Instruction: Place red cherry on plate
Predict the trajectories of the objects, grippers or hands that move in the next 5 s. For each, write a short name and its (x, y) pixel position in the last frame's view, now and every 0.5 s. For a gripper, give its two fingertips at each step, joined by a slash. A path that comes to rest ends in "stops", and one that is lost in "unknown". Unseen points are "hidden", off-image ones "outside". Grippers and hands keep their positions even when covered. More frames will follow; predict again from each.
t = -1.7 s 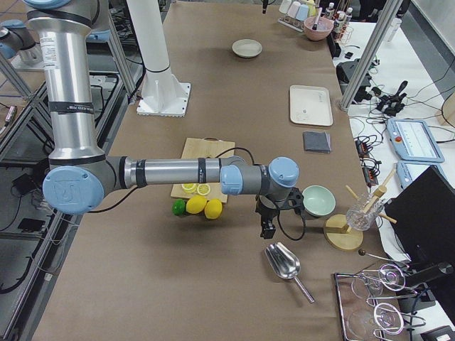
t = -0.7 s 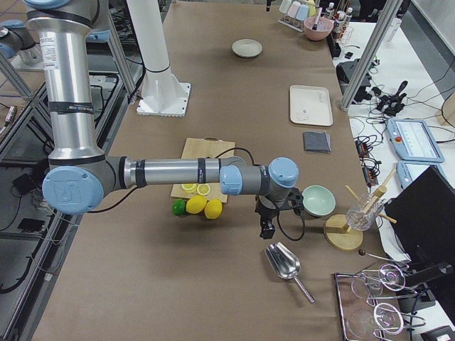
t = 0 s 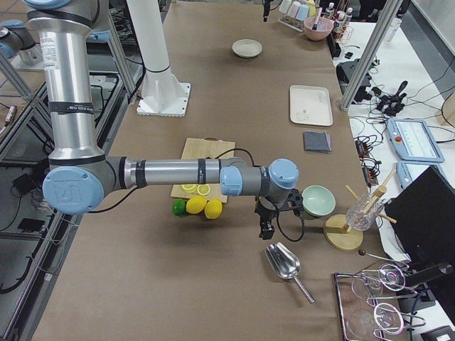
round cream plate: (247, 48) (247, 48) (249, 49) (253, 51) (260, 61) (263, 73) (249, 90) (246, 94) (243, 98) (241, 102) (241, 102)
robot's left gripper: (256, 35)/(255, 39) (250, 43)/(250, 47) (249, 47)/(249, 47) (249, 47)/(249, 48) (258, 51)/(258, 51) (252, 71)/(253, 71) (237, 88)/(237, 88) (232, 93)/(233, 95) (241, 80)/(246, 85) (262, 47)/(263, 53) (266, 23)/(264, 29)
robot's right gripper: (257, 214)/(261, 237) (256, 214)/(261, 237) (256, 214)/(261, 237) (256, 214)/(261, 236) (258, 212)/(262, 234) (256, 211)/(260, 234) (255, 212)/(258, 235) (254, 212)/(258, 235) (258, 207)/(261, 229) stops

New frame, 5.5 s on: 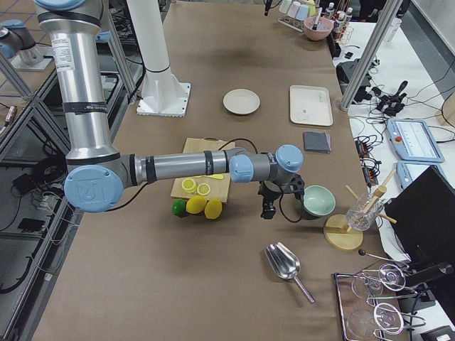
pair of dark red cherries: hidden hidden (212, 160) (212, 160) (212, 160) (213, 159) (214, 158) (219, 149) (230, 131) (242, 105) (243, 98)
robot's right gripper: (260, 195)/(263, 216) (249, 145)/(247, 162) (228, 144)/(226, 158) (219, 153)/(217, 166) (215, 156)/(214, 169) (215, 158)/(214, 169) (216, 156)/(216, 160) (219, 154)/(218, 157) (234, 129)/(234, 132) (247, 101)/(247, 104) (243, 98)/(243, 100)

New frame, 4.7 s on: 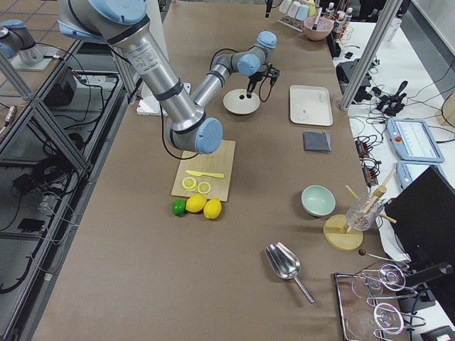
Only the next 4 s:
robot's left gripper: (265, 17)/(264, 22) (265, 17)/(264, 23) (265, 18)/(264, 23) (265, 18)/(264, 23) (264, 18)/(263, 23) (262, 13)/(260, 18) (261, 7)/(260, 12) stops
robot's right gripper: (248, 97)/(247, 99) (242, 98)/(241, 100) (247, 98)/(244, 106) (262, 117)/(259, 132) (267, 157)/(270, 173) (267, 199)/(273, 220) (260, 230)/(265, 254) (257, 235)/(263, 260) (259, 236)/(266, 261)

